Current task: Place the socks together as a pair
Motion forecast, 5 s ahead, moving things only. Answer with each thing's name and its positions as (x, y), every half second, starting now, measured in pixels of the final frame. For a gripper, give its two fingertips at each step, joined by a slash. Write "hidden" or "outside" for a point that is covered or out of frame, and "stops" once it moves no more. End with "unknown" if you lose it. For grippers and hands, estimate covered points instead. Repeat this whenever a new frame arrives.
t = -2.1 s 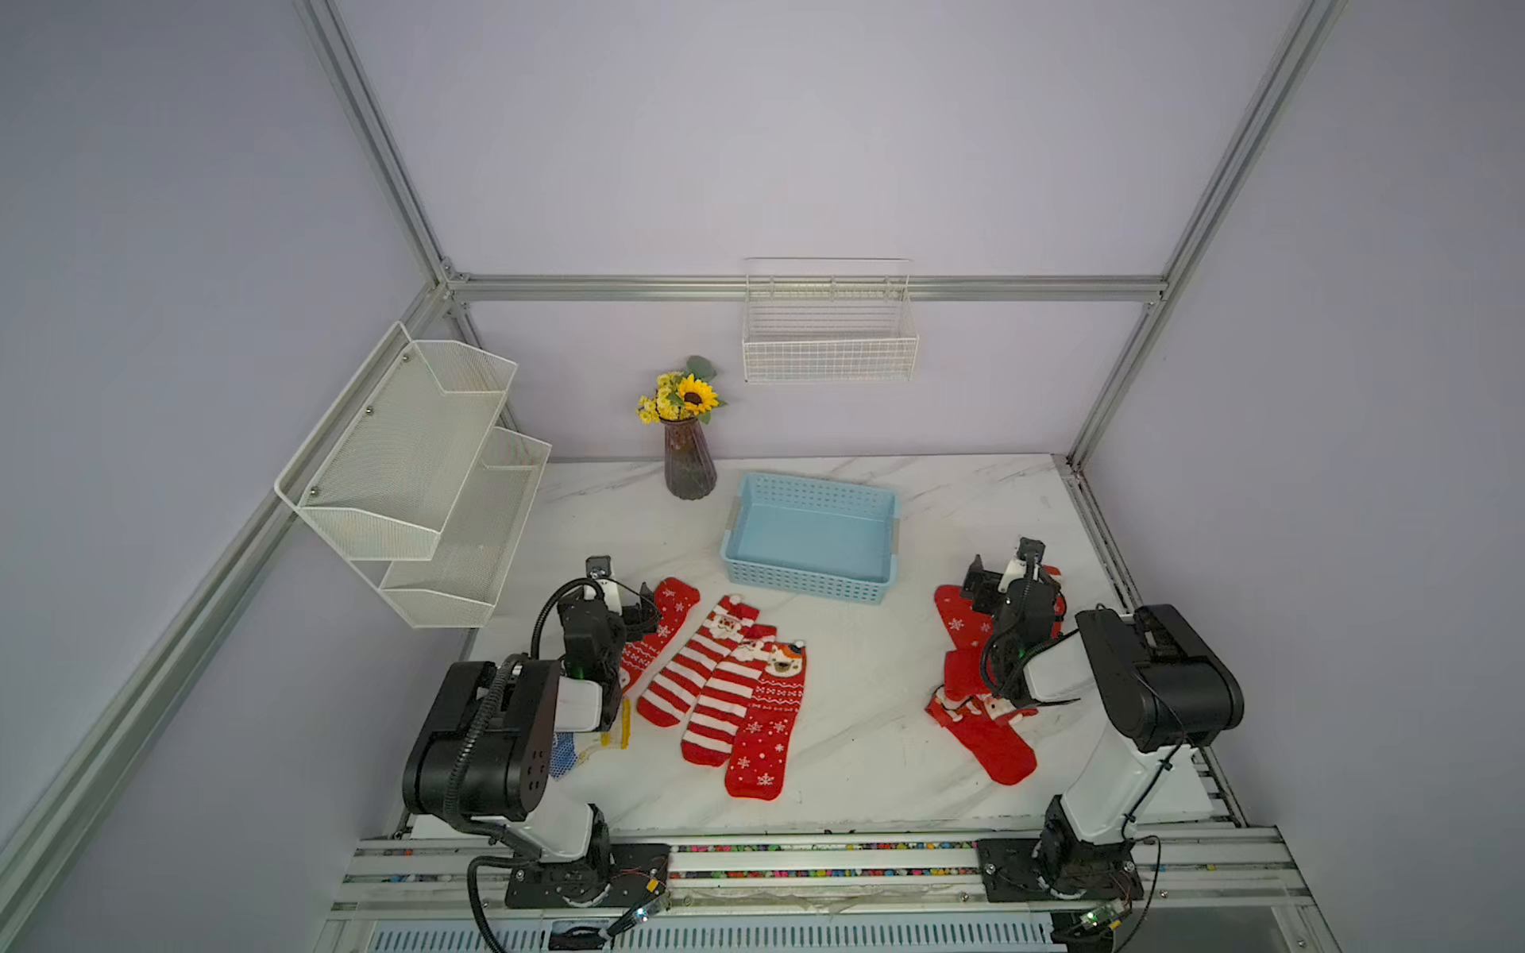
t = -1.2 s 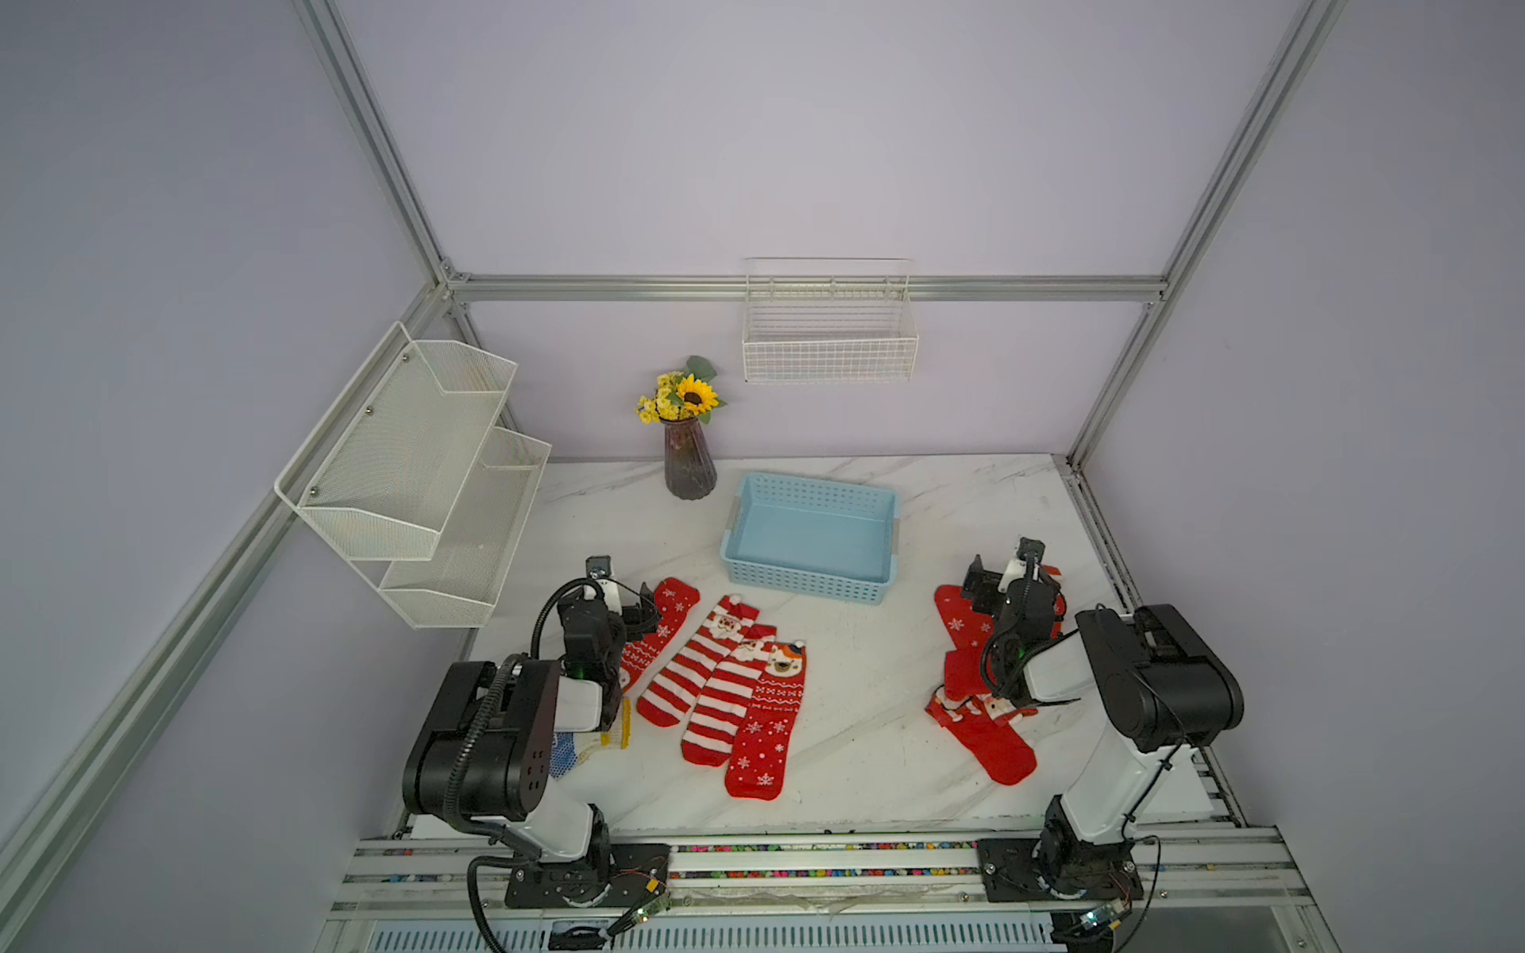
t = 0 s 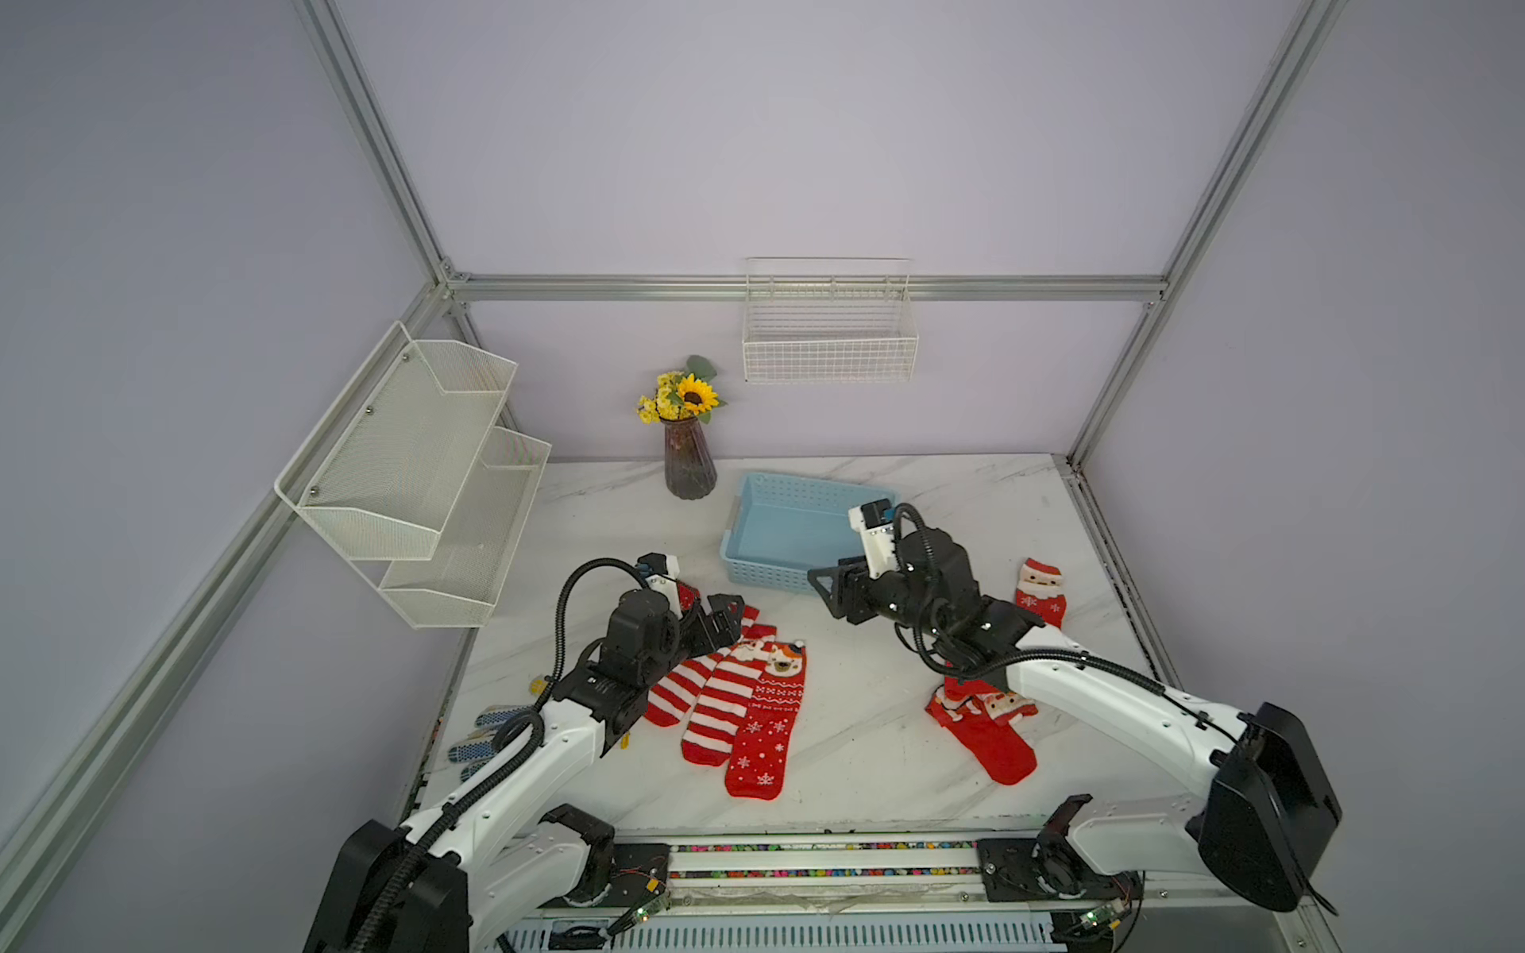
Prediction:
red snowflake bear sock: (767, 722) (767, 722) (767, 722) (767, 722) (765, 724) (762, 727) (772, 696) (794, 680) (826, 694) stops
robot's left gripper: (693, 616)/(741, 601) (696, 653)/(739, 636) (701, 657)/(740, 641) (719, 666)/(752, 653) (731, 675)/(761, 663) (735, 674)/(758, 665) (728, 683)/(747, 674) (700, 677)/(726, 665) (708, 681)/(741, 669) (737, 683)/(770, 674) (736, 681)/(769, 671)
robot's right gripper: (812, 573)/(841, 565) (769, 648)/(782, 641) (783, 637)/(802, 629) (783, 637)/(803, 629) (785, 655)/(804, 647) (792, 656)/(792, 656) (806, 631)/(807, 631) (827, 610)/(827, 611) (919, 632)/(925, 637) (872, 658)/(896, 663) (863, 676)/(883, 676)

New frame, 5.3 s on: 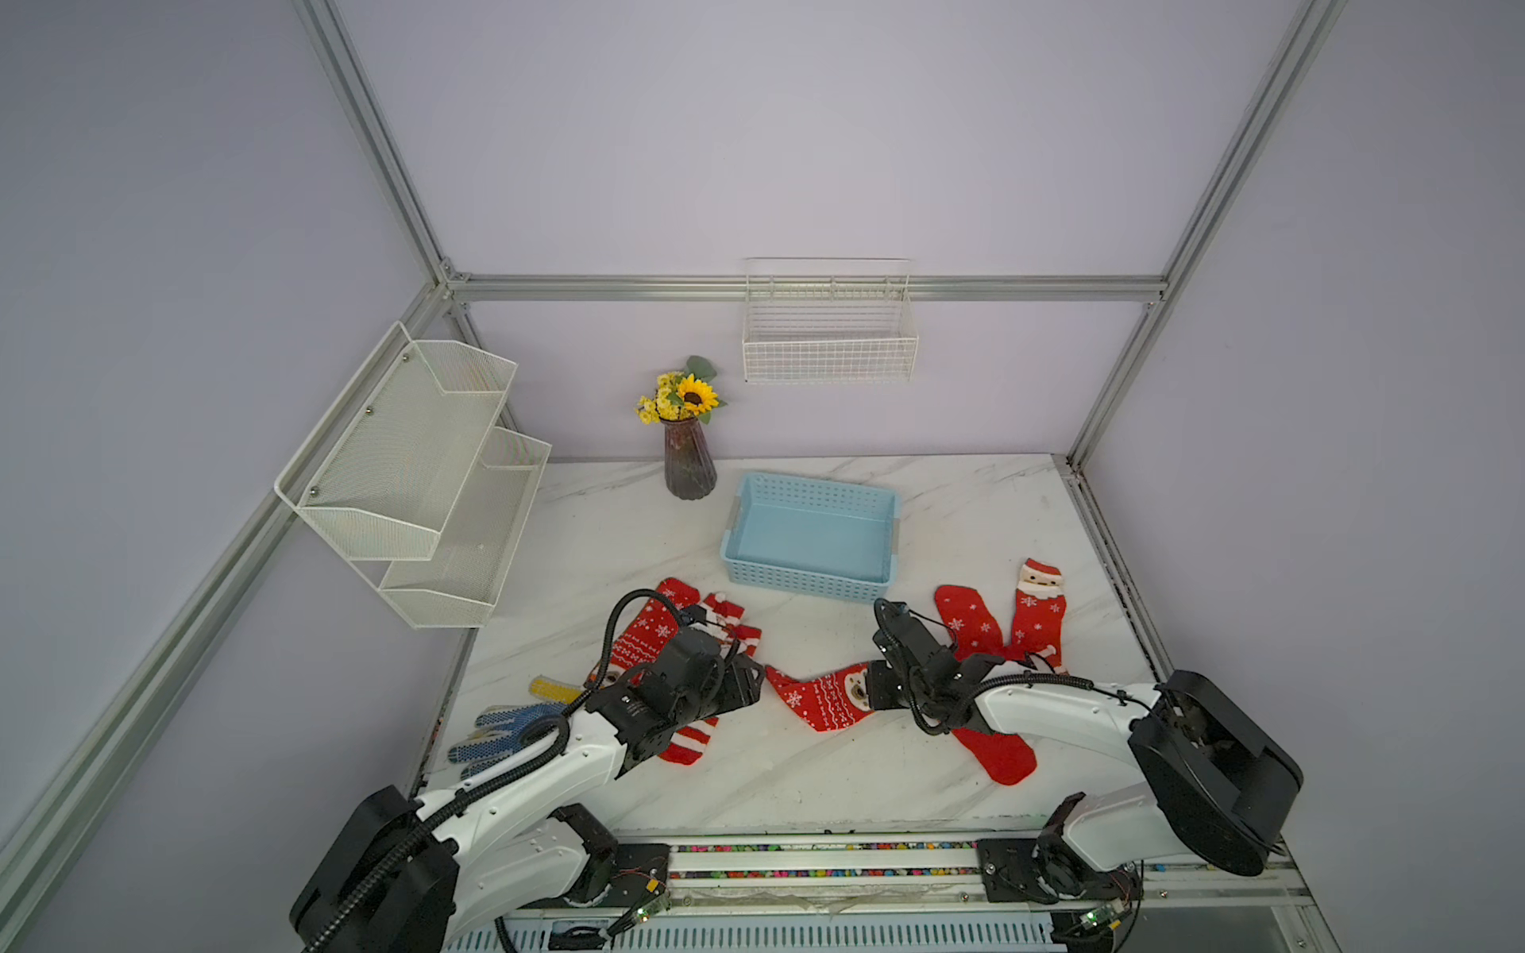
red snowflake bear sock: (829, 696) (829, 691) (860, 639) (828, 668) (819, 681) (835, 675) stops
red snowflake bear sock: (646, 636) (646, 636) (646, 636) (646, 636) (646, 636) (646, 636) (646, 636) (646, 636) (646, 636) (646, 636) (666, 594)
robot's left gripper: (730, 683)/(763, 672) (728, 682)/(762, 671) (719, 665)/(750, 653) (692, 663)/(725, 649) (690, 671)/(726, 656) (663, 648)/(701, 629) (654, 622)/(679, 608) (659, 591)/(683, 577) (663, 588)/(686, 574) (673, 586)/(686, 578) (681, 553)/(683, 553)
robot's right gripper: (867, 681)/(881, 681) (876, 675)/(876, 675) (843, 626)/(843, 626) (816, 651)/(816, 651) (893, 668)/(893, 668) (902, 665)/(911, 667) (895, 636)/(917, 641) (896, 623)/(918, 627) (896, 623)/(918, 627) (893, 623)/(916, 625) (878, 597)/(901, 593)

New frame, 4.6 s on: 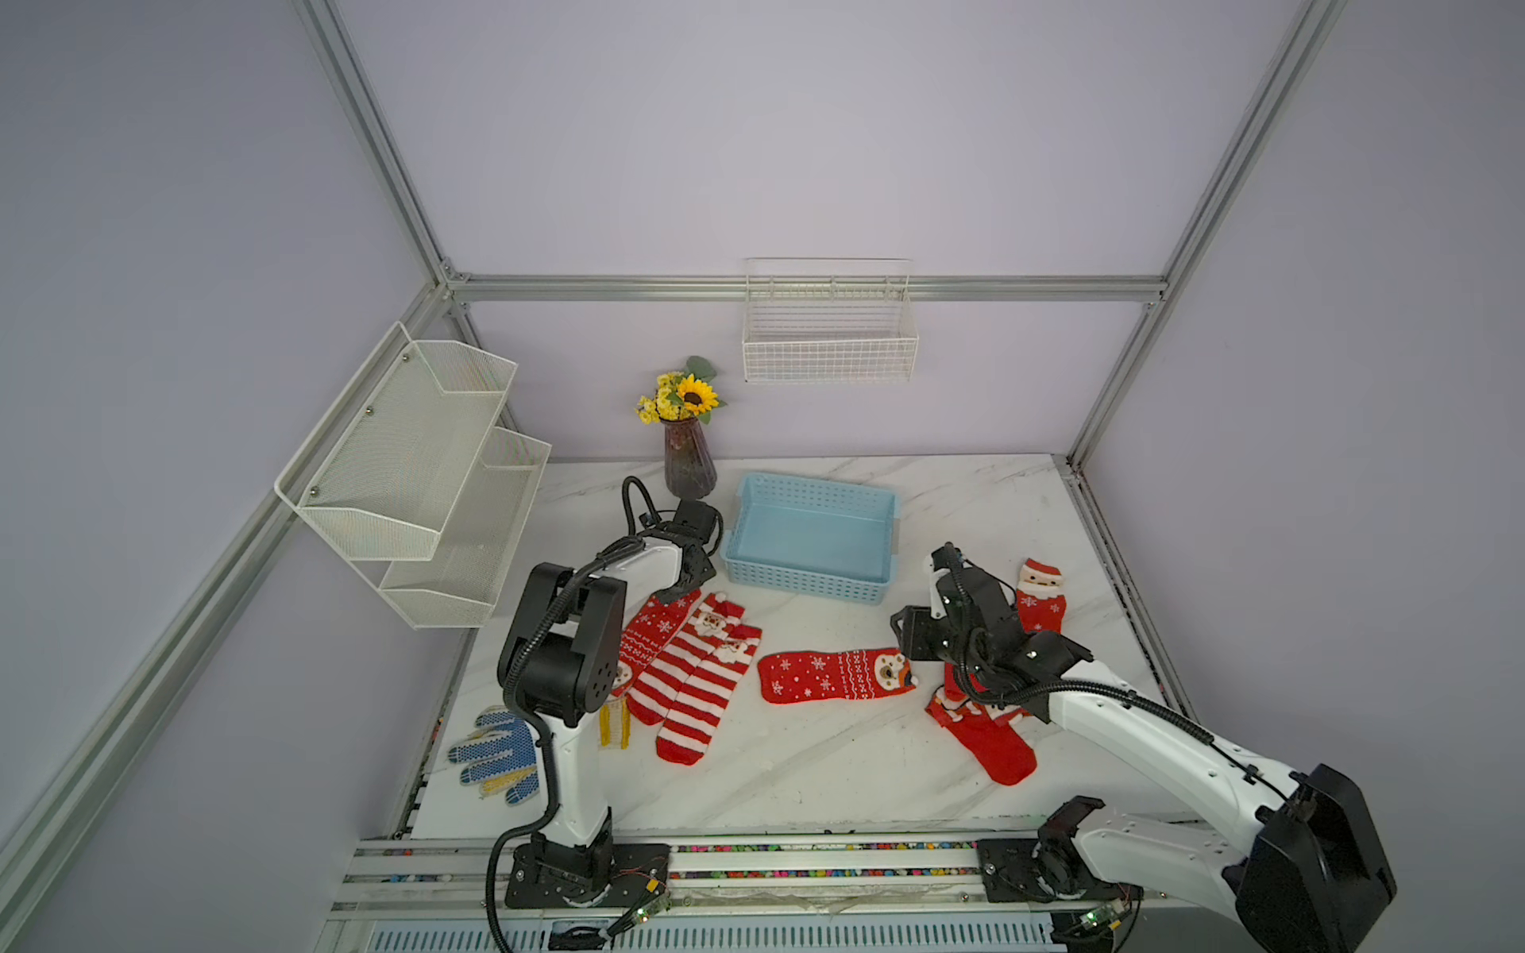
red snowflake bear sock: (836, 674) (836, 674) (836, 674) (836, 674) (836, 674) (836, 674) (836, 674) (836, 674) (837, 670) (842, 636) (848, 619)
red snowflake bear sock: (646, 636) (671, 584) (763, 548) (797, 545) (805, 556) (799, 573) (796, 599) (781, 671) (773, 687) (781, 655) (780, 636)
robot's left gripper: (677, 582)/(683, 578) (687, 532)/(689, 531) (766, 496)/(767, 496) (805, 511)/(807, 511) (808, 511)/(810, 511) (793, 533)/(795, 532) (787, 559)/(789, 558) (748, 622)/(749, 621) (722, 656)/(723, 655) (705, 663)/(708, 659) (685, 654)/(717, 626)
robot's right gripper: (892, 621)/(914, 622) (871, 582)/(895, 577) (851, 537)/(873, 517) (819, 608)/(847, 580) (780, 632)/(815, 615) (799, 631)/(822, 623) (813, 635)/(814, 635) (808, 701)/(808, 701) (802, 705)/(802, 705) (806, 667)/(806, 667) (813, 640)/(813, 640)

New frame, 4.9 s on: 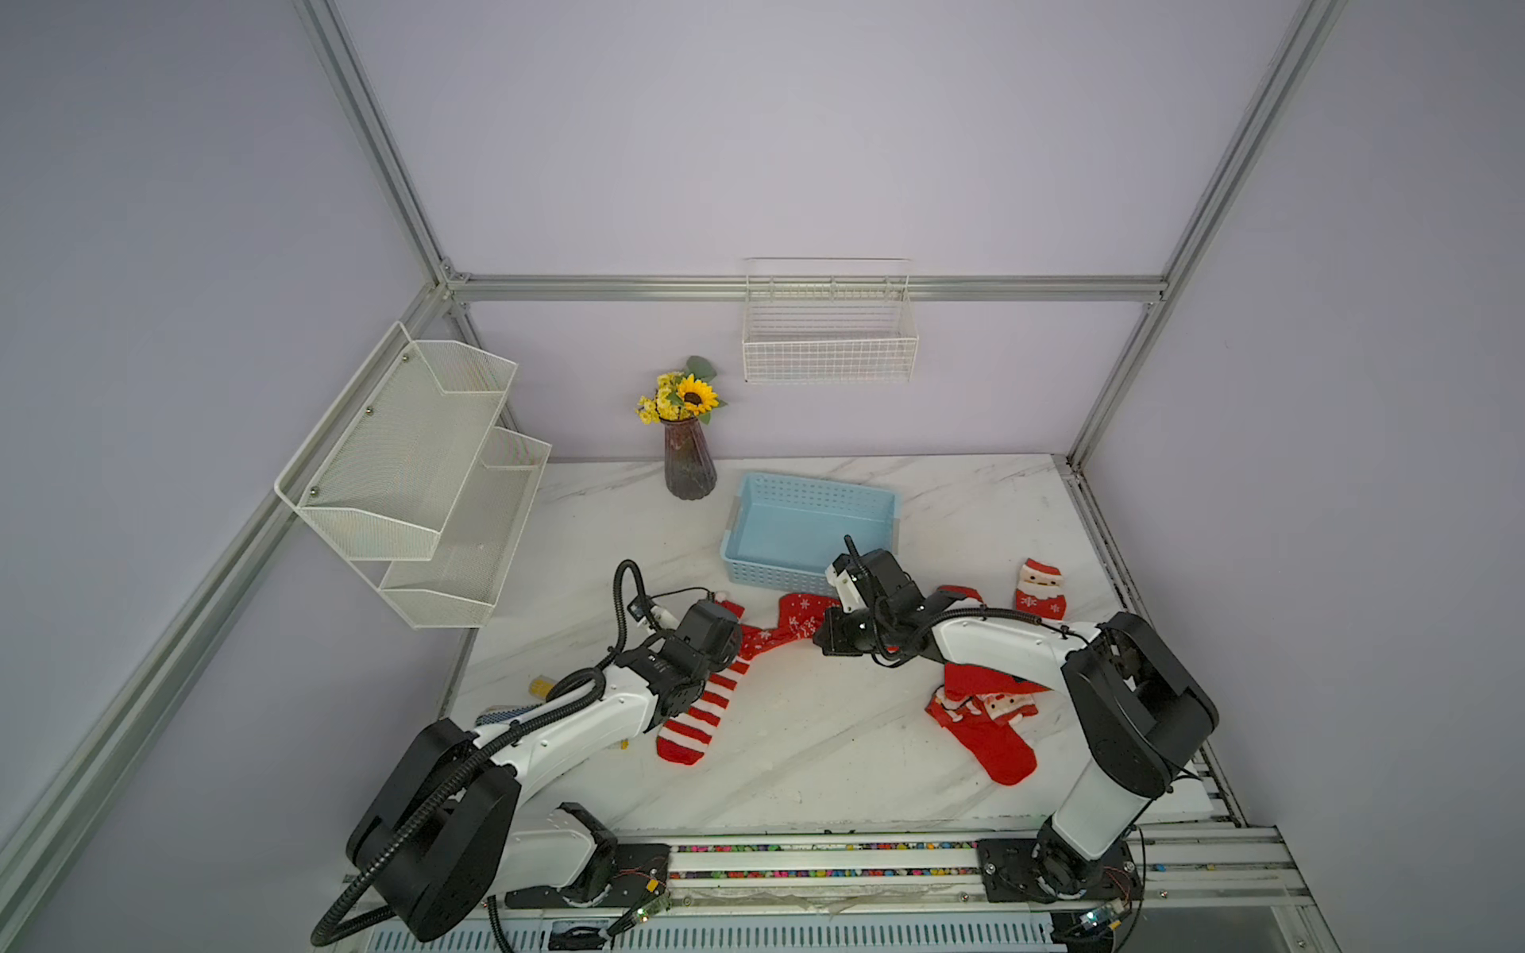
red snowflake bear sock: (779, 636) (784, 632) (806, 671) (801, 679) (801, 685) (803, 702) (801, 681) (800, 682) (797, 684) (787, 688) (781, 685)
robot's left gripper: (688, 657)/(716, 628) (697, 641)/(742, 637) (747, 641)/(791, 658) (743, 659)/(786, 681) (751, 679)/(760, 683) (774, 725)/(776, 726) (773, 718)/(775, 718) (770, 720)/(772, 720) (771, 719)/(772, 719) (771, 716)/(772, 716) (756, 707)/(762, 708)
robot's right gripper: (813, 641)/(813, 641) (811, 639)/(811, 639) (804, 670)/(804, 670) (805, 676)/(805, 676) (811, 685)/(811, 685) (825, 692)/(825, 692) (824, 634)/(840, 640) (852, 629)/(893, 634) (811, 690)/(852, 663) (810, 662)/(837, 642) (813, 670)/(813, 670)

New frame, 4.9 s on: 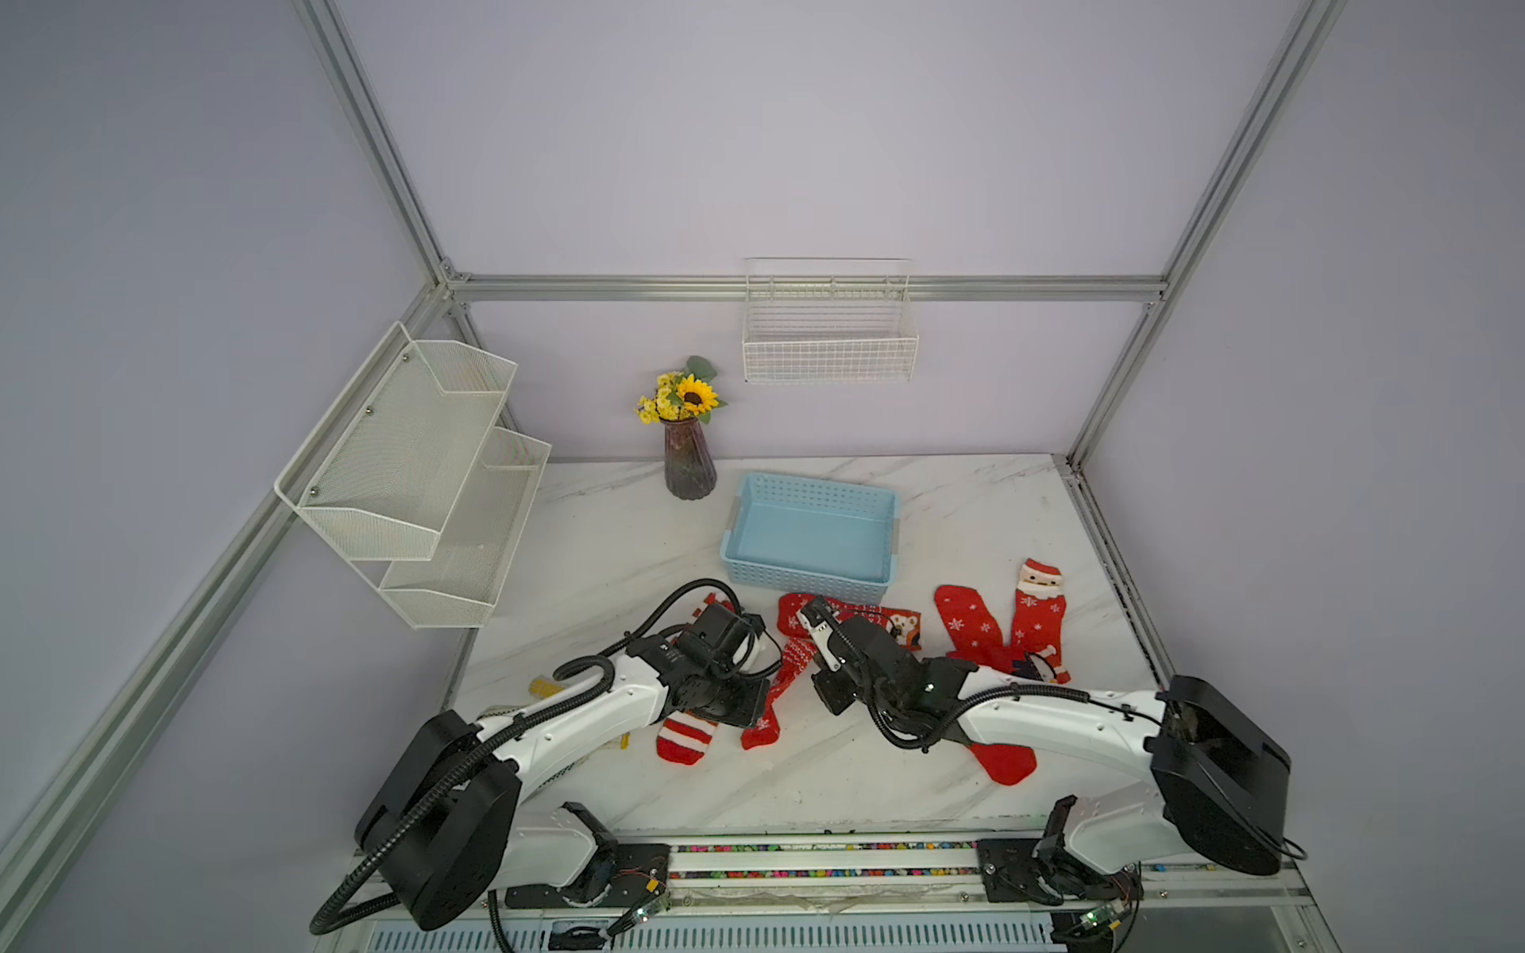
red snowflake bear sock: (782, 684) (778, 692) (786, 687) (792, 671) (789, 665) (789, 663) (791, 663) (798, 648) (826, 620) (842, 621) (857, 622)
robot's left gripper: (761, 711)/(764, 712) (740, 696)/(742, 696) (733, 667)/(751, 670) (728, 622)/(763, 625) (720, 604)/(760, 605) (728, 620)/(757, 621) (730, 628)/(750, 628) (742, 621)/(744, 621) (781, 608)/(783, 608) (785, 621)/(786, 621) (796, 600)/(797, 600)
robot's right gripper: (814, 659)/(814, 659) (808, 733)/(809, 732) (821, 718)/(821, 718) (829, 687)/(854, 682) (852, 681)/(879, 686) (828, 697)/(851, 707) (834, 701)/(856, 711) (841, 664)/(841, 664) (882, 627)/(882, 627) (908, 634)/(908, 634) (921, 638)/(921, 638)

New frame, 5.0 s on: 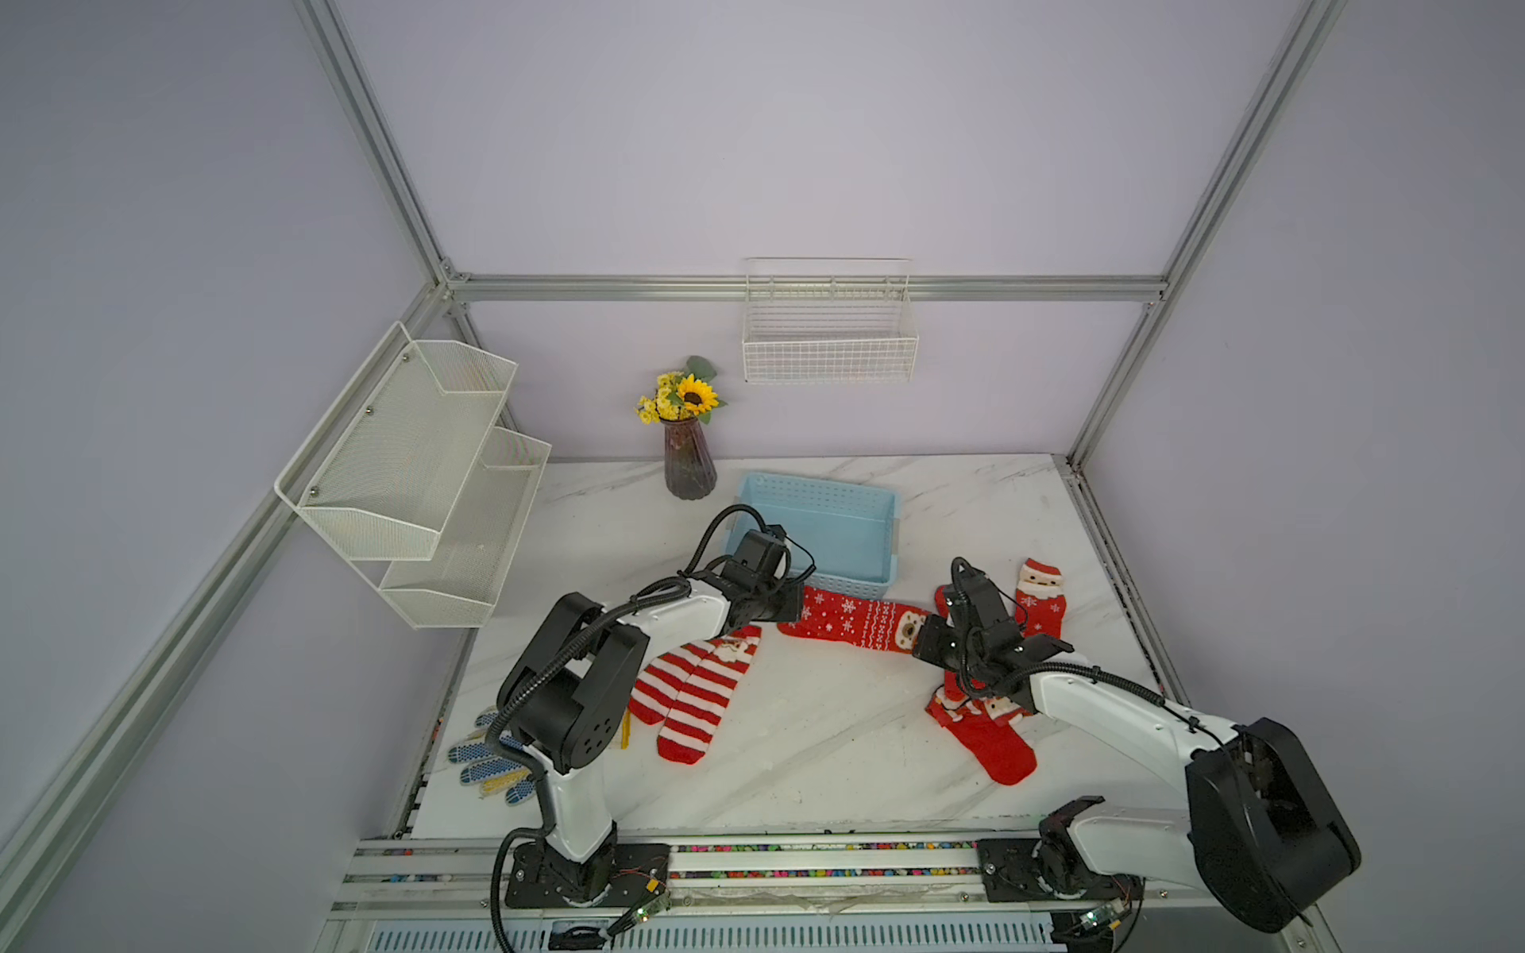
red snowflake bear sock: (848, 622) (848, 622) (848, 622) (849, 624) (851, 626) (847, 646) stops
red snowflake bear sock: (858, 622) (858, 622) (858, 622) (857, 623) (856, 624) (849, 645) stops
robot's left gripper: (795, 601)/(797, 601) (790, 607)/(792, 607) (777, 609)/(801, 610) (771, 609)/(803, 610) (789, 616)/(796, 616) (782, 652)/(784, 652) (772, 651)/(791, 651) (780, 658)/(781, 658) (781, 643)/(783, 643) (768, 653)/(786, 652) (761, 661)/(789, 659)

